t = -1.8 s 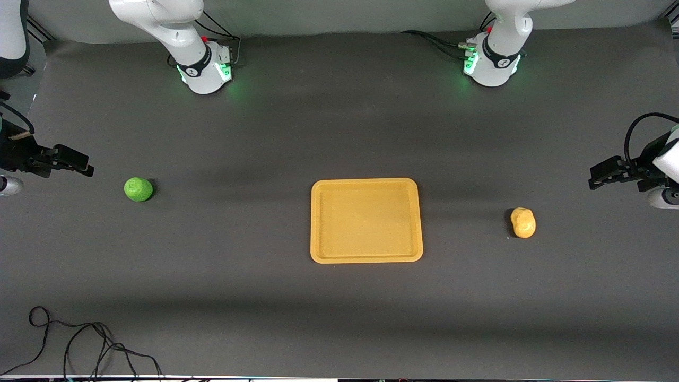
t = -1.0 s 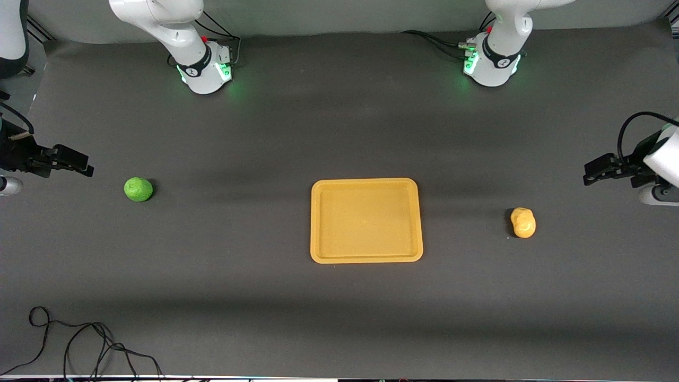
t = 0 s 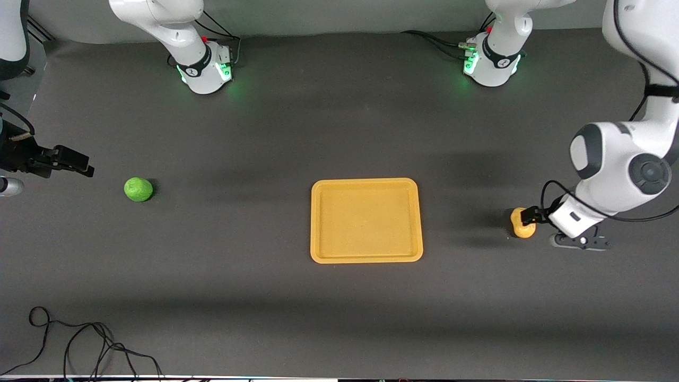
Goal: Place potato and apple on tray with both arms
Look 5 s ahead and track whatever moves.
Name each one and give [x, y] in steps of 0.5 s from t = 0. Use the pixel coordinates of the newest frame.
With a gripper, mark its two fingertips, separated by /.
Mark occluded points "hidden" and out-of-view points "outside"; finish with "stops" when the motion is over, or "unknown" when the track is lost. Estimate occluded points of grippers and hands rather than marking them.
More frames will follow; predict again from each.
yellow potato: [523, 223] [523, 223] [523, 224] [514, 228] [451, 225] [401, 222] stops
robot's left gripper: [524, 223]/[556, 225] [509, 225]/[538, 227] [509, 222]/[530, 224] [510, 228]/[529, 228] [431, 223]/[450, 222] [390, 219]/[409, 218] [395, 221]/[414, 220] [394, 221]/[417, 220] [408, 218]/[439, 215] [493, 204]/[531, 202] [560, 180]/[603, 181]
robot's right gripper: [52, 174]/[91, 173] [53, 174]/[91, 173] [53, 174]/[92, 174] [53, 174]/[92, 174] [53, 174]/[92, 174] [53, 174]/[91, 174] [52, 174]/[91, 174] [49, 174]/[88, 174] [2, 162]/[41, 160] [30, 137]/[65, 134] [68, 161]/[99, 158]

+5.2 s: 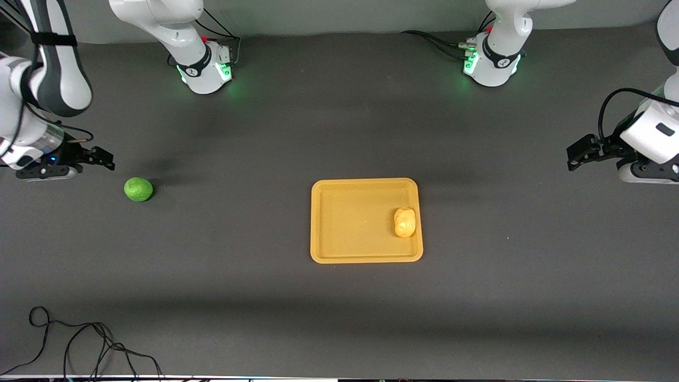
green apple: [138, 189] [138, 189] [138, 189] [133, 192] [139, 200] [194, 207] [249, 215] [301, 219] [352, 223] [360, 225] [361, 225]
robot's left gripper: [571, 167]/[617, 168] [568, 174]/[613, 176] [583, 173]/[630, 176] [588, 177]/[632, 179] [579, 177]/[623, 179] [576, 179]/[619, 182] [576, 180]/[618, 183] stops
robot's right gripper: [84, 170]/[113, 168] [105, 185]/[133, 183] [122, 189]/[148, 187] [126, 190]/[149, 189] [94, 198]/[117, 196] [81, 213]/[111, 207] [228, 214]/[257, 214] [326, 213]/[352, 215] [344, 228]/[365, 229] [348, 224]/[370, 226] [340, 219]/[369, 222]

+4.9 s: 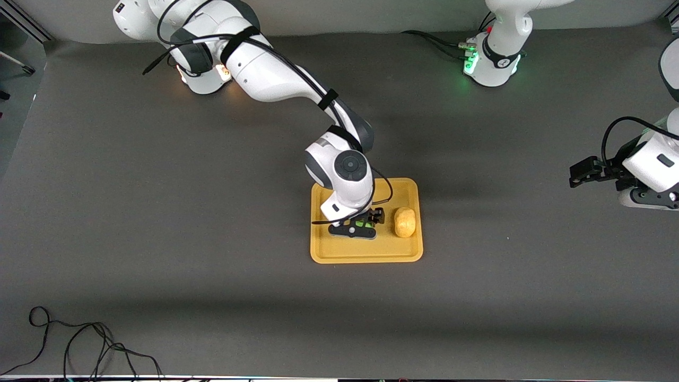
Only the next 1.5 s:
robot's right gripper: [343, 222]/[371, 225] [310, 199]/[345, 206] [224, 187]/[264, 192] [121, 173]/[160, 173]

